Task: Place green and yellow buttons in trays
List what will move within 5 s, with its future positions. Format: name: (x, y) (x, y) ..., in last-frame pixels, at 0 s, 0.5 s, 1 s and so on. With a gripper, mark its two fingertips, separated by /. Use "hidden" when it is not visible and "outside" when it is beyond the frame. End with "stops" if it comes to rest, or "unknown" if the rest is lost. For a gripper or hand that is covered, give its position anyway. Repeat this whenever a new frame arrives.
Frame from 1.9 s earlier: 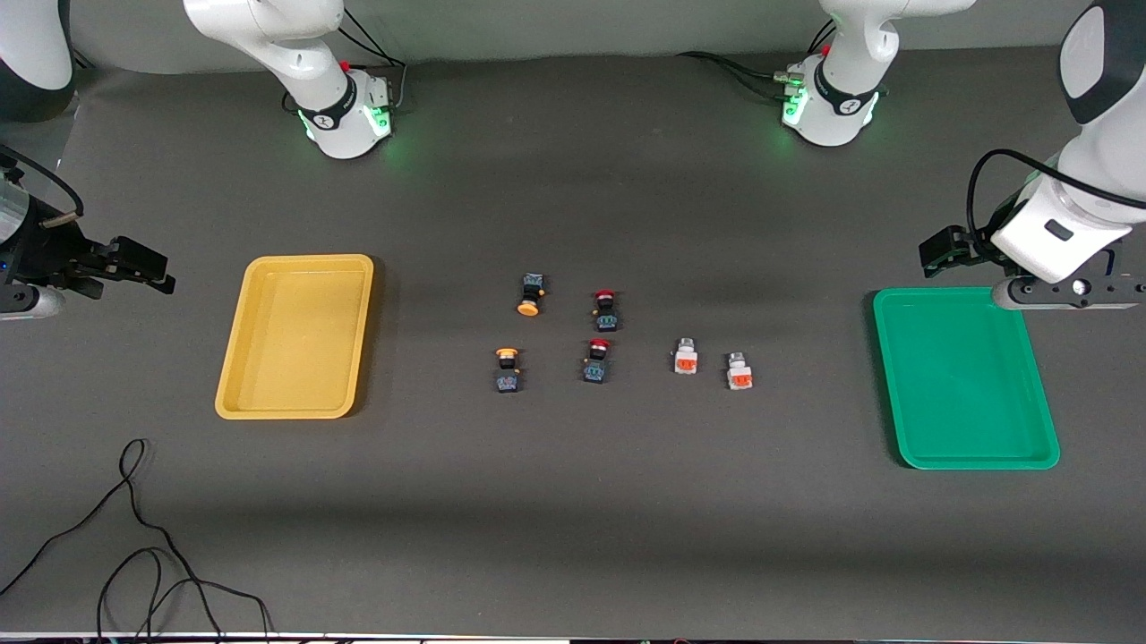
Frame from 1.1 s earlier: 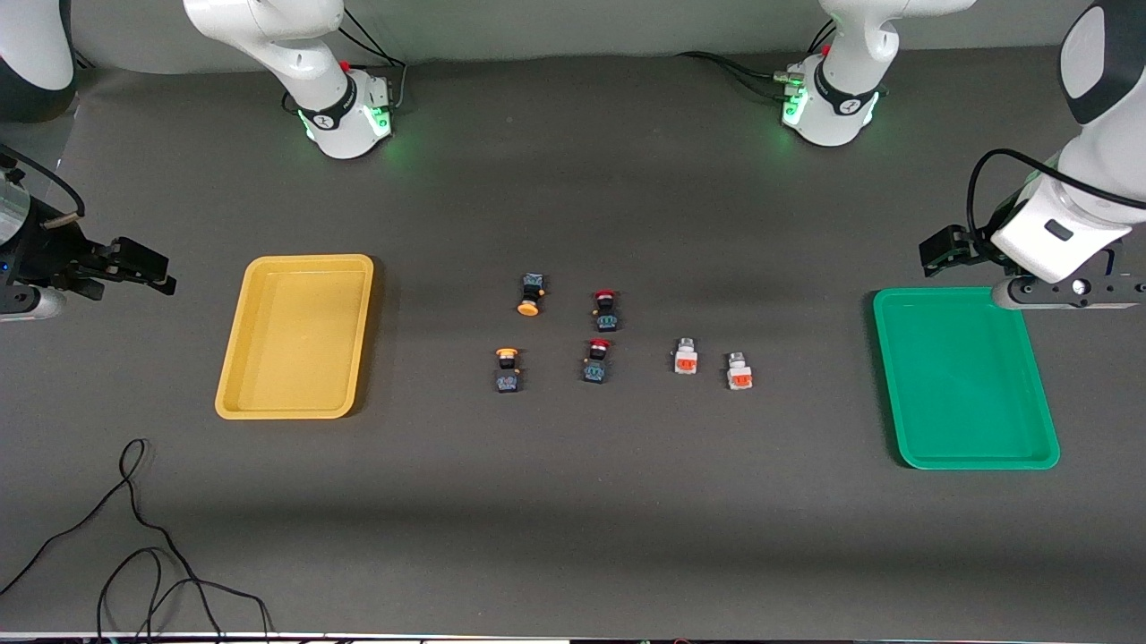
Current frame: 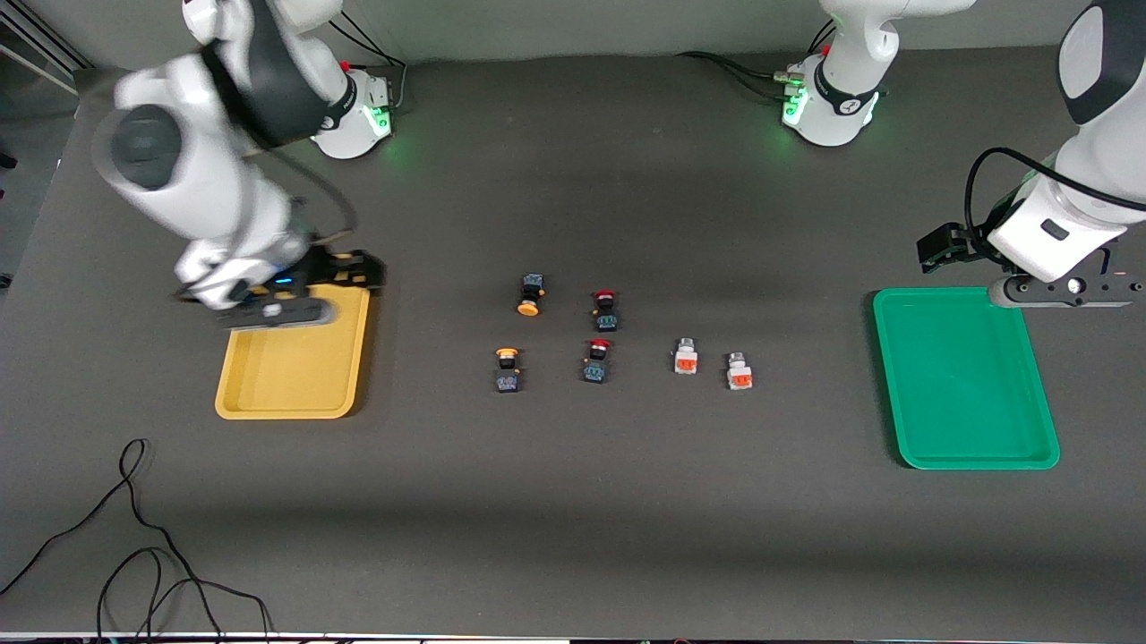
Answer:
yellow-capped black button: (530, 293) (530, 293) (530, 293) (530, 293) (530, 293) (530, 293) (505, 291) (366, 311) (200, 319) (234, 337) (263, 352)
white and orange button: (738, 370) (738, 370) (738, 370) (738, 370) (738, 370) (746, 361) (808, 332) (963, 318) (1011, 347) (996, 357) (983, 367)
robot's left gripper: (927, 267)/(1000, 265) (877, 278)/(946, 278) (782, 333)/(842, 333) (747, 367)/(799, 367) (724, 377)/(771, 378) (730, 380)/(752, 379) (789, 340)/(812, 337) (962, 332)/(989, 329) (994, 361)/(1018, 361) (970, 375)/(994, 375) (979, 354)/(1033, 357)
robot's right gripper: (310, 296)/(370, 291) (477, 244)/(532, 252) (499, 271)/(548, 282) (505, 296)/(548, 307) (508, 302)/(548, 312) (522, 309)/(539, 313) (511, 290)/(532, 294) (353, 320)/(378, 320) (192, 334)/(214, 330) (245, 353)/(263, 348) (247, 363)/(274, 356)

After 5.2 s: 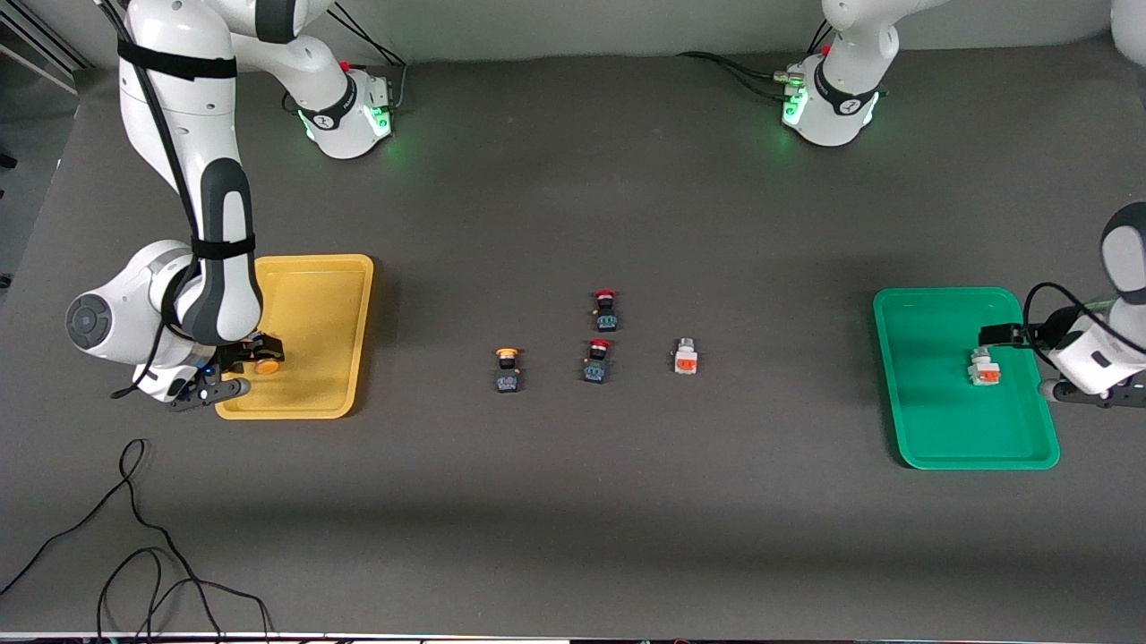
yellow-capped black button: (507, 370) (507, 370) (507, 370) (507, 370) (507, 370) (507, 370) (502, 362) (488, 337) (437, 317) (310, 314) (285, 325)
white and orange button: (684, 356) (684, 356) (684, 356) hidden hidden hidden (727, 352) (874, 341) (980, 344) (957, 364) (928, 368)
robot's left gripper: (983, 340)/(1040, 343) (867, 343)/(924, 336) (717, 359)/(768, 345) (656, 365)/(701, 352) (658, 363)/(703, 358) (670, 361)/(690, 359) (709, 353)/(731, 350) (849, 337)/(876, 332) (976, 353)/(1003, 351) (941, 373)/(964, 372) (912, 371)/(933, 371)
robot's right gripper: (242, 367)/(278, 356) (202, 372)/(254, 359) (293, 362)/(350, 356) (448, 335)/(502, 343) (471, 366)/(519, 374) (477, 376)/(522, 383) (492, 382)/(512, 385) (498, 363)/(519, 365) (435, 327)/(459, 328) (270, 326)/(294, 322) (281, 340)/(302, 335)

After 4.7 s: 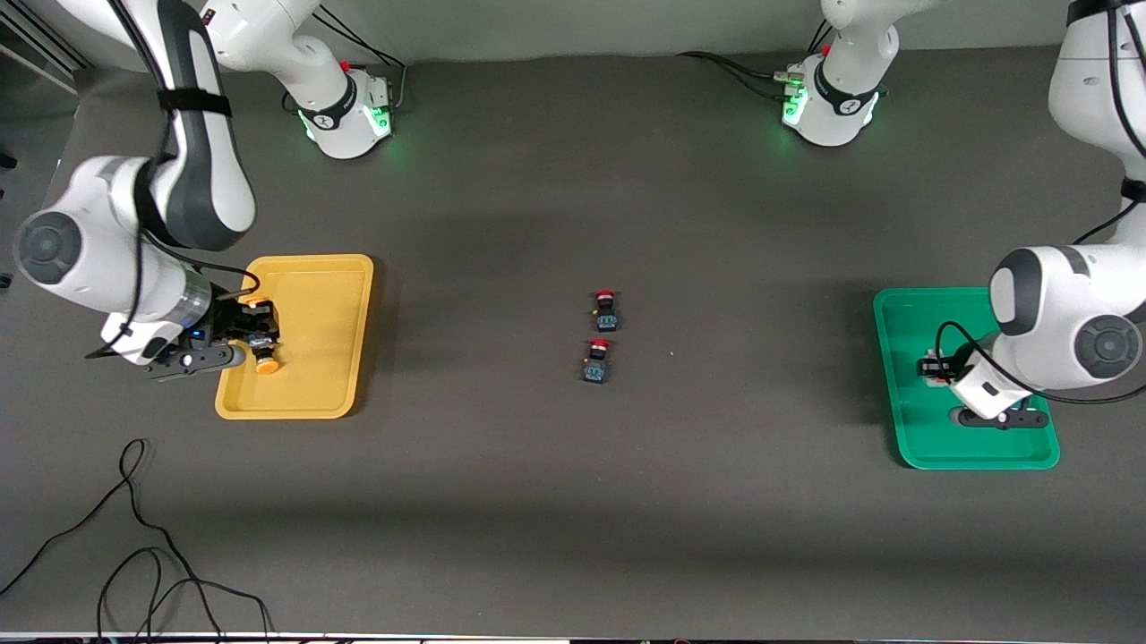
yellow-capped black button: (256, 317) (309, 332) (316, 337) (321, 341) stops
robot's left gripper: (922, 372)/(944, 372) (911, 371)/(934, 371) (912, 365)/(964, 366) (975, 300)/(1042, 301) (1029, 248)/(1109, 248) (1024, 244)/(1102, 245) (1004, 245)/(1083, 248) (969, 258)/(1051, 264) (949, 268)/(1029, 277) stops
robot's right gripper: (252, 337)/(275, 333) (305, 345)/(324, 341) (303, 355)/(334, 349) (299, 359)/(344, 348) (249, 343)/(303, 328) (199, 324)/(261, 308) (187, 301)/(254, 289) (160, 275)/(226, 266) (116, 264)/(181, 258) (94, 263)/(162, 259) (94, 264)/(163, 259)

